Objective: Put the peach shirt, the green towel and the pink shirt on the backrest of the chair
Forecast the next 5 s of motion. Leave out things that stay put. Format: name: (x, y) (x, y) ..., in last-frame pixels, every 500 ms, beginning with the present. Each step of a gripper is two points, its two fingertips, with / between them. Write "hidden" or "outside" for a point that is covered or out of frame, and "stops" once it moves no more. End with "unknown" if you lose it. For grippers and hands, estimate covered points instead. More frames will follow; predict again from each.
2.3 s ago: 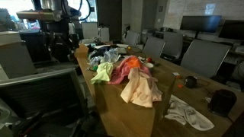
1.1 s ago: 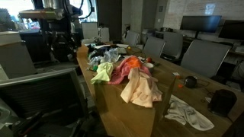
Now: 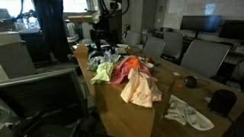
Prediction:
peach shirt: (141, 89) (141, 89) (141, 89) (141, 89) (141, 89) (141, 91) (142, 92) (142, 92) (140, 91) (134, 87) (116, 80)
gripper: (113, 54)/(100, 51) (127, 57)/(115, 56) (132, 64)/(119, 61) (134, 74)/(121, 69) (135, 81)/(123, 76) (142, 87)/(129, 82) (148, 85)/(136, 80) (144, 85)/(137, 82) (137, 86)/(135, 85) (127, 81)/(126, 81) (113, 69)/(112, 68)

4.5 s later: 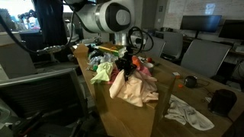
peach shirt: (133, 87) (115, 79) (97, 68) (80, 57) (66, 46) (56, 40) (46, 42) (51, 49) (56, 55) (58, 61) (56, 67)
gripper: (126, 81)/(125, 80) (112, 68)/(110, 67) (95, 51)/(93, 51) (77, 39)/(75, 39) (60, 28)/(58, 29) (49, 20)/(48, 21) (38, 21)/(37, 23) (42, 29)/(40, 30) (56, 42)/(54, 43) (58, 52)/(56, 53) (55, 57)/(53, 58)

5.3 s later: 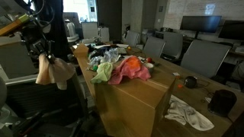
peach shirt: (55, 71) (49, 76) (51, 82) (54, 87) (56, 92) stops
gripper: (53, 63)/(51, 65) (46, 70)/(43, 71) (43, 71)/(40, 72) (48, 68)/(37, 72) (52, 64)/(36, 70) (68, 51)/(54, 56) (83, 36)/(71, 39) (94, 38)/(83, 40) (100, 49)/(90, 49) (105, 58)/(96, 57) (107, 64)/(99, 62)

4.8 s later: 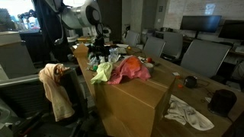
green towel: (103, 73) (103, 73) (103, 74) (103, 74) (103, 75) (102, 75) (101, 72) (97, 62) (87, 53) (73, 45) (60, 43)
gripper: (107, 62)/(98, 60) (107, 66)/(99, 64) (108, 67)/(101, 65) (108, 70)/(101, 67) (107, 72)/(102, 69) (106, 72)/(104, 71) (103, 70)/(103, 69) (99, 57)/(98, 57) (89, 44)/(88, 44) (75, 34)/(74, 34) (58, 30)/(57, 31)

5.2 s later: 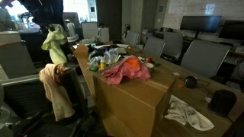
green towel: (55, 43) (47, 43) (36, 45) (35, 53) (39, 60) (42, 61) (43, 62) (43, 63) (44, 64) (44, 65) (45, 67)
gripper: (54, 31)/(53, 31) (45, 30)/(44, 30) (34, 30)/(34, 31) (34, 39)/(33, 39) (40, 49)/(40, 50) (46, 50)/(45, 50) (46, 50)/(45, 51) (48, 54)/(47, 54) (50, 56)/(50, 56) (48, 57)/(48, 57) (49, 57)/(43, 58)

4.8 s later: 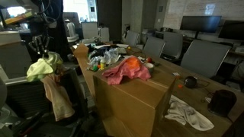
gripper: (47, 57)/(44, 58) (52, 55)/(41, 58) (62, 51)/(49, 54) (86, 49)/(71, 54) (113, 43)/(98, 51) (114, 42)/(99, 48) (113, 45)/(98, 49) (120, 53)/(106, 56) (121, 58)/(108, 59) (122, 63)/(110, 64) (121, 70)/(109, 70)

